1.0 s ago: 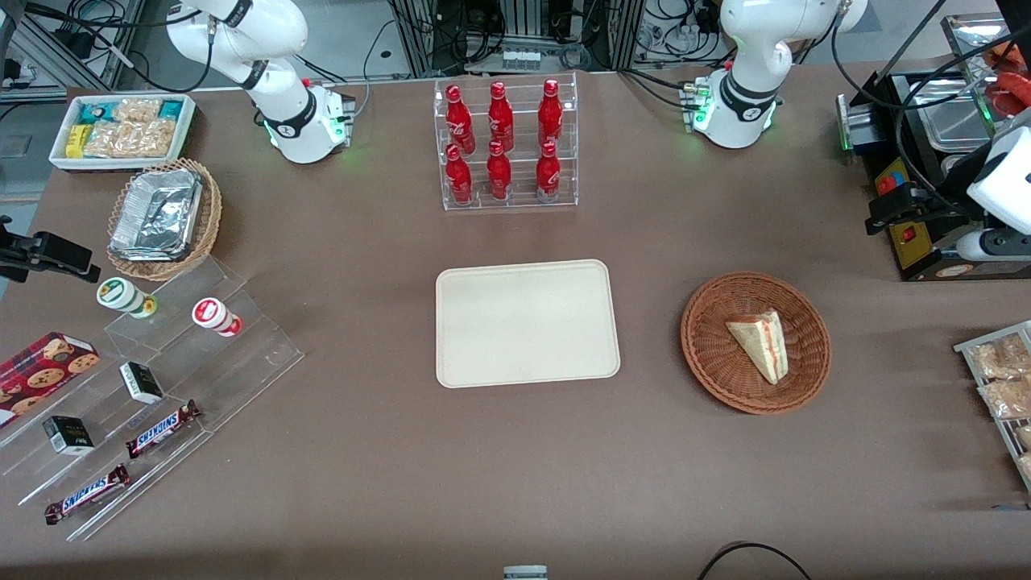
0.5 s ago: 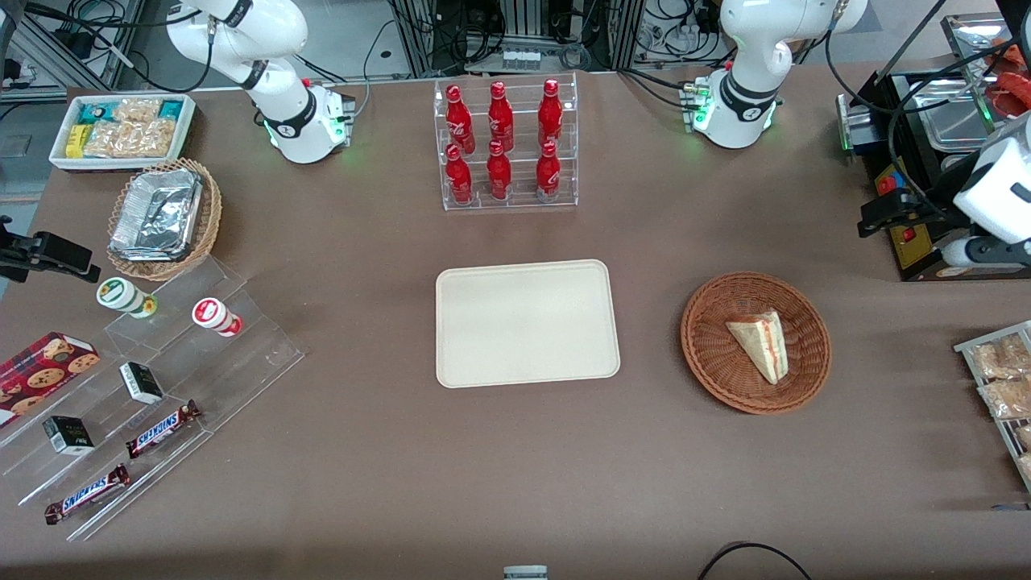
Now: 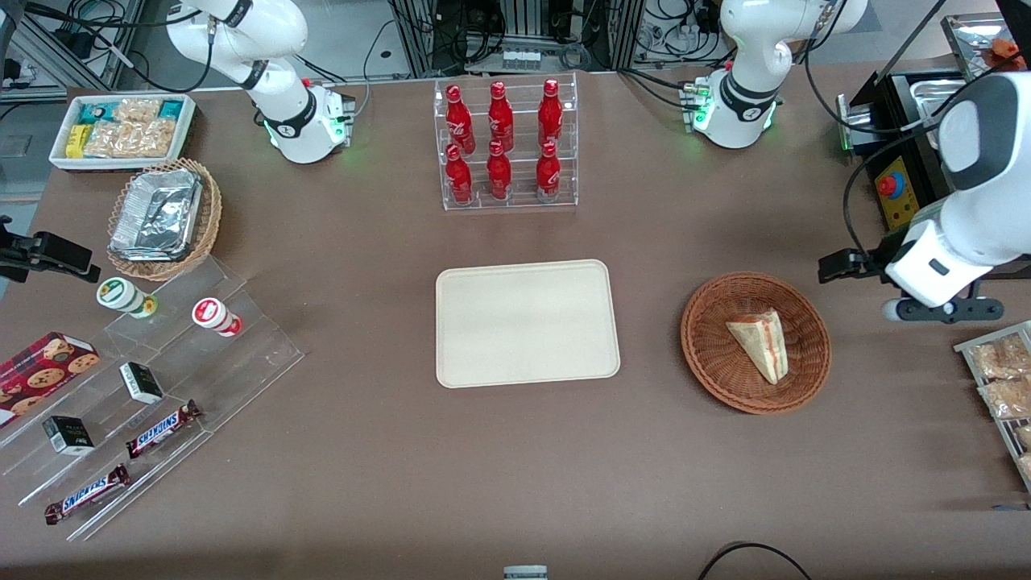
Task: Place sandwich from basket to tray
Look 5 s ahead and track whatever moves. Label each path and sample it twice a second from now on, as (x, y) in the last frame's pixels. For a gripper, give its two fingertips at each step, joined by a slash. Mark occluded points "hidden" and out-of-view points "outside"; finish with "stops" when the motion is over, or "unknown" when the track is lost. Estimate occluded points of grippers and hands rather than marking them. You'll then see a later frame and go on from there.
triangular sandwich: (762, 343) (762, 343) (762, 343) (762, 343) (762, 344) (762, 344) (762, 345) (751, 344) (675, 342) (598, 340) (552, 336)
gripper: (824, 277)/(880, 276) (797, 301)/(848, 300) (782, 324)/(825, 309) (765, 330)/(800, 306) (757, 337)/(792, 313) (751, 345)/(785, 321) (760, 340)/(772, 331) (756, 335)/(762, 331) (672, 323)/(679, 322) (588, 326)/(595, 325) (542, 324)/(548, 323)

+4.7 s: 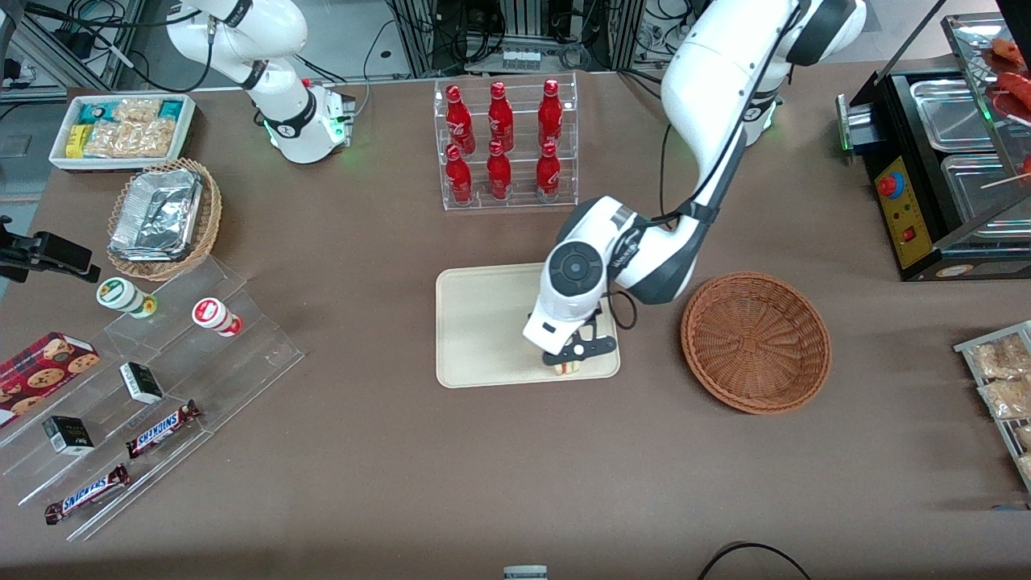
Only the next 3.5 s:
triangular sandwich: (561, 338) (544, 333) (531, 330) stops
gripper: (560, 325)/(567, 324) (534, 321)/(541, 319) (526, 315)/(533, 314) (508, 323)/(539, 315) (500, 317)/(546, 305) (569, 321)/(619, 311) (679, 341)/(733, 332) (746, 318)/(803, 313)

